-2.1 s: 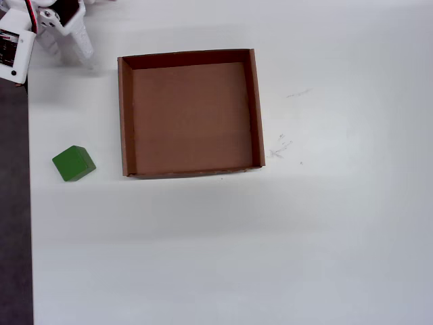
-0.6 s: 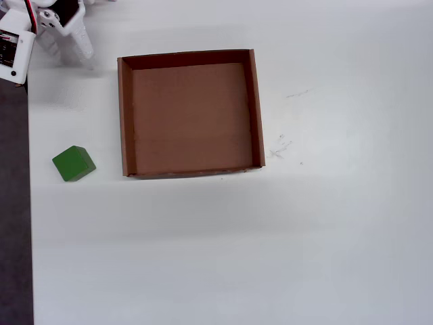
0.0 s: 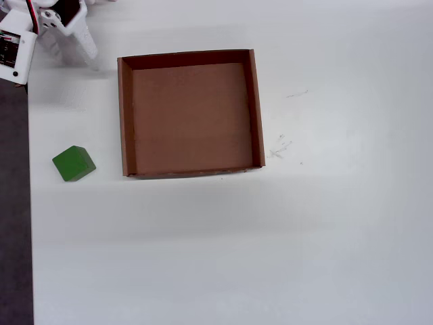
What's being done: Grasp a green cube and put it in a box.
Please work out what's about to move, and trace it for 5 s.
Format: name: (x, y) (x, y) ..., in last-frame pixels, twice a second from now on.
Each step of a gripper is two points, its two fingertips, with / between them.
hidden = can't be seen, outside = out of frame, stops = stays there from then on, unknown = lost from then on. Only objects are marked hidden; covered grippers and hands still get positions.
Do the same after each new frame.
white robot gripper: (97, 69)/(61, 60) (93, 72)/(53, 60) (76, 102)/(36, 96) (82, 125)/(41, 135) (86, 137)/(49, 162) (87, 142)/(54, 171) (95, 148)/(64, 177) (93, 150)/(67, 177) (88, 147)/(67, 172) (85, 140)/(60, 165) (91, 137)/(57, 167)

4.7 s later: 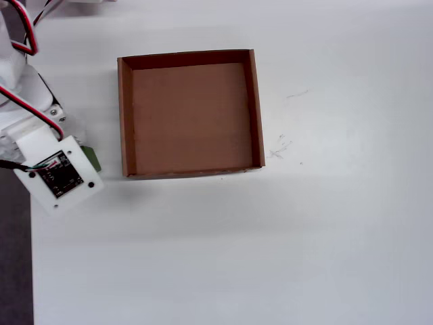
green cube: (82, 162) (82, 162) (82, 162) (82, 162) (80, 164) (87, 153) (103, 126) (132, 95) (159, 96) (173, 101) (176, 103)
white robot gripper: (84, 138)/(58, 162) (94, 136)/(57, 169) (98, 145)/(61, 177) (102, 150)/(66, 180) (98, 153)/(68, 180) (102, 142)/(76, 167) (118, 115)/(92, 140) (145, 83)/(121, 110) (170, 83)/(150, 112) (183, 87)/(164, 117) (189, 86)/(167, 119)

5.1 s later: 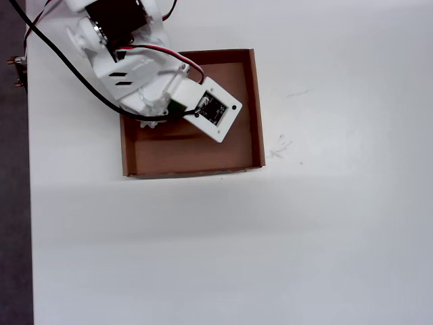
green cube: (176, 104) (169, 107) stops
white robot gripper: (189, 85)/(167, 119) (157, 80)/(125, 118) (118, 65)/(81, 83) (93, 54)/(55, 51) (94, 60)/(57, 55) (95, 66)/(59, 59) stops

